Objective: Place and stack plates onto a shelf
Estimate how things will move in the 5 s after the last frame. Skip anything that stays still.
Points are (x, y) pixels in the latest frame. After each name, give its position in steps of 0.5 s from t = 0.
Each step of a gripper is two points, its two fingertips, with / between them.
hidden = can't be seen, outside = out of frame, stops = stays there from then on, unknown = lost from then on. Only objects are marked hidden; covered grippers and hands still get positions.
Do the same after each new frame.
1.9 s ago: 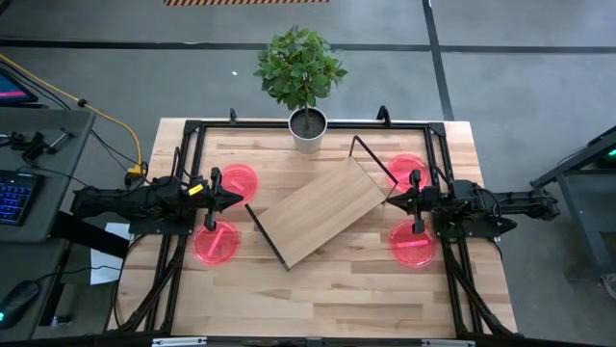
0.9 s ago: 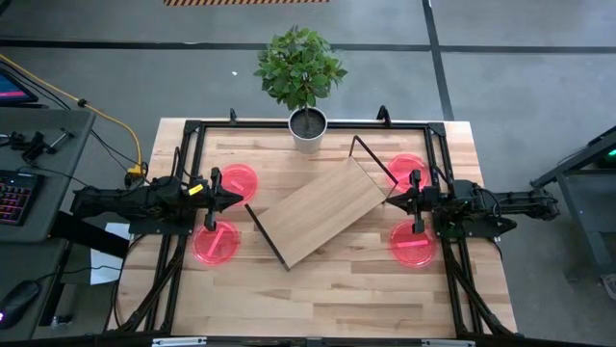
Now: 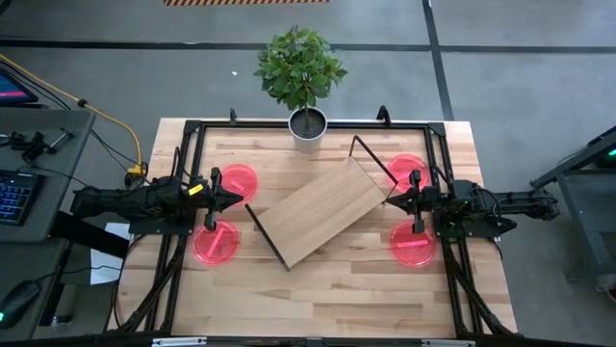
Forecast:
robot's right gripper: (386, 200)/(386, 200) (386, 200)/(386, 200) (386, 200)/(386, 200) (386, 200)/(386, 200) (386, 200)/(386, 200) (388, 196)/(388, 196) (401, 164)/(401, 164) (411, 138)/(416, 137) (414, 140)/(420, 140) (414, 154)/(420, 155) (431, 170)/(436, 171)

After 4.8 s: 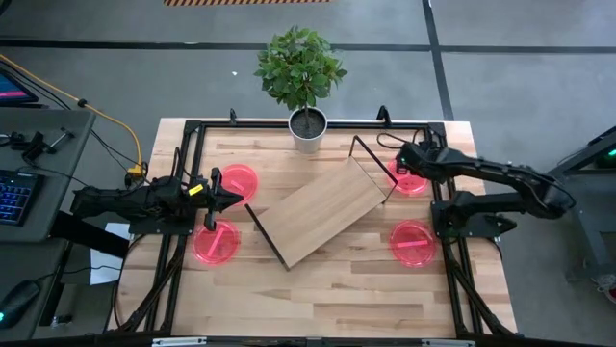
wooden shelf with black frame: (321, 209) (321, 209) (321, 209) (321, 209) (309, 217) (306, 219) stops
robot's right gripper: (418, 165)/(423, 166) (425, 176)/(431, 177) (424, 176)/(429, 177) (416, 185)/(421, 186) (409, 190)/(414, 193) (411, 184)/(415, 187) (408, 173)/(411, 177) (430, 172)/(435, 176) (416, 174)/(421, 176) (405, 169)/(409, 171) (398, 162)/(398, 162)

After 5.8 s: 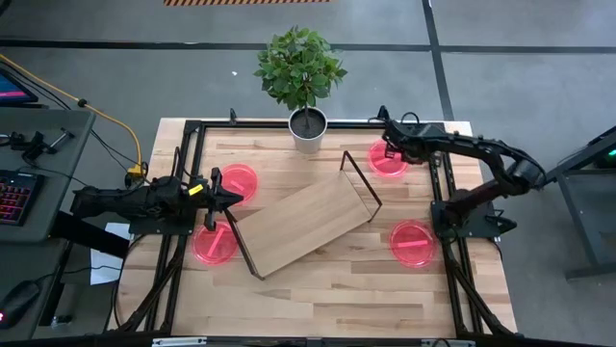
pink translucent plate: (388, 157) (388, 157) (388, 157) (388, 157) (388, 154) (391, 140) (380, 142) (339, 185) (322, 207) (319, 214) (316, 218)
robot's right gripper: (410, 158)/(410, 158) (409, 164)/(411, 165) (402, 160)/(409, 164) (406, 163)/(410, 165) (407, 158)/(407, 158) (413, 140)/(413, 140) (413, 117)/(413, 117) (354, 164)/(354, 164) (336, 189)/(336, 189) (333, 194)/(333, 194) (323, 203)/(323, 203)

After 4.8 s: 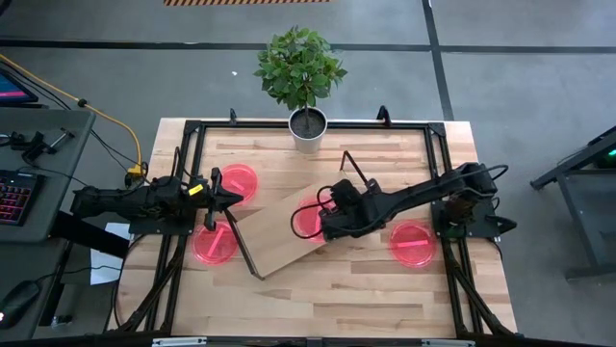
pink translucent plate: (317, 218) (316, 218) (318, 218) (320, 218) (325, 216) (333, 220) (332, 217) (332, 214) (332, 211) (332, 204) (333, 204)
robot's right gripper: (341, 191)/(341, 191) (300, 232)/(300, 232) (287, 235)/(287, 235) (290, 229)/(290, 229) (298, 223)/(298, 223) (301, 209)/(301, 209) (324, 246)/(324, 246) (330, 249)/(330, 249) (329, 238)/(329, 238) (335, 229)/(335, 229) (343, 215)/(343, 215)

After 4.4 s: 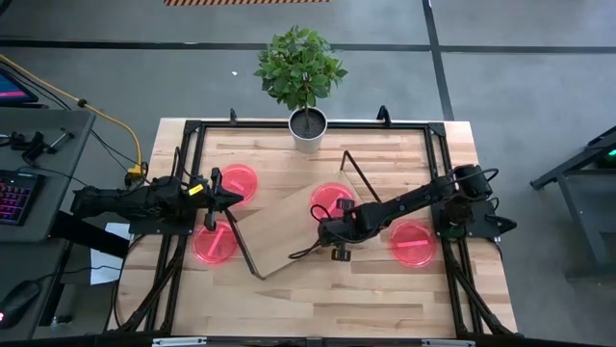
pink translucent plate: (412, 243) (412, 243) (412, 243) (412, 243) (412, 243) (412, 243) (411, 245) (405, 258) (392, 271) (385, 275) (384, 275)
robot's right gripper: (333, 230)/(333, 230) (342, 220)/(342, 220) (344, 225)/(344, 225) (370, 268)/(370, 268) (399, 272)/(403, 267) (395, 264)/(403, 258) (400, 260)/(404, 258) (393, 277)/(393, 277) (350, 280)/(350, 280) (359, 280)/(360, 279) (352, 292)/(357, 284)

